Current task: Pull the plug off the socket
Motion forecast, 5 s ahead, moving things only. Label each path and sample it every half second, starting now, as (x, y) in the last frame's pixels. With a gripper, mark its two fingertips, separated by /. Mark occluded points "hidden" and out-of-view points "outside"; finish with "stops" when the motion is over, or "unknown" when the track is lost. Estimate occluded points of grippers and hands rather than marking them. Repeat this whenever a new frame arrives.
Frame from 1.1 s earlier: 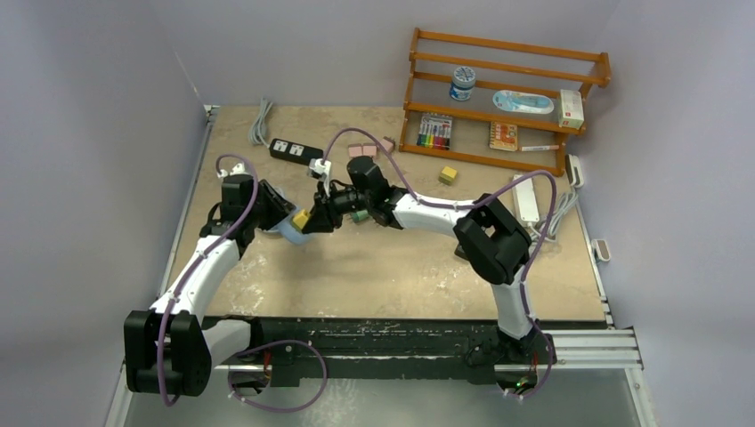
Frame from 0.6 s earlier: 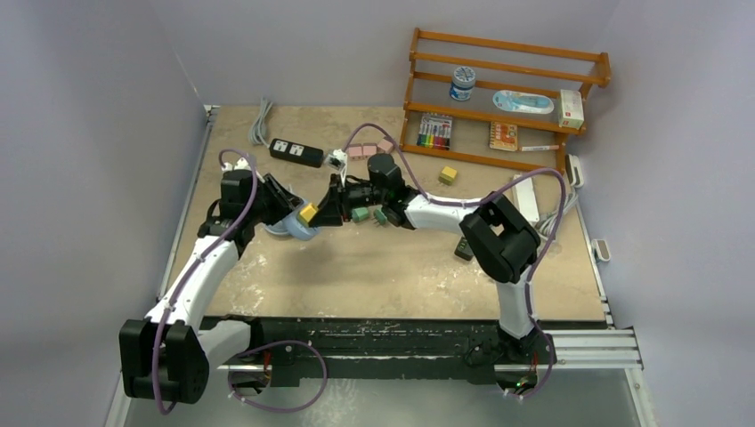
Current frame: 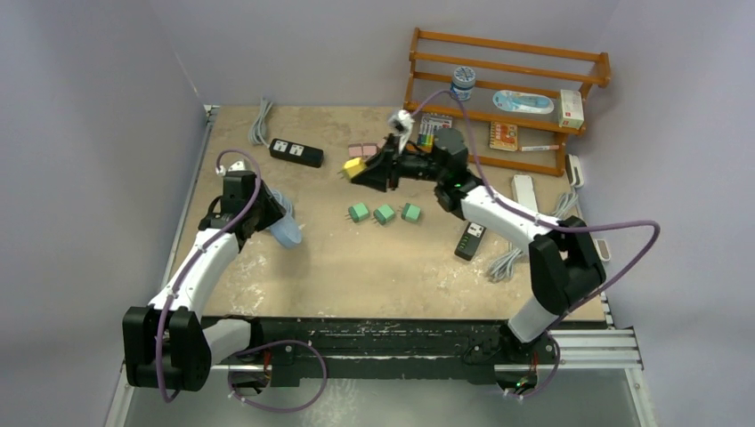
yellow plug: (354, 168) (401, 174) (438, 188) (454, 193) hidden hidden hidden (454, 193) stops
robot's left gripper: (274, 215)/(282, 210) (262, 219)/(273, 214) (243, 215)/(266, 205) (243, 210)/(266, 199) (245, 207)/(268, 197) (249, 207)/(270, 197) (251, 207)/(271, 198) (252, 207)/(271, 199) (252, 207)/(272, 199) (250, 208)/(271, 198) (244, 194)/(269, 180)
robot's right gripper: (350, 178)/(352, 173) (439, 176)/(443, 177) (447, 194)/(452, 197) (446, 183)/(468, 193) (399, 133)/(423, 131) (358, 126)/(379, 118) (379, 132)/(394, 127) (381, 133)/(389, 131) (382, 140)/(388, 139) (380, 136)/(392, 134) (388, 101)/(417, 96)

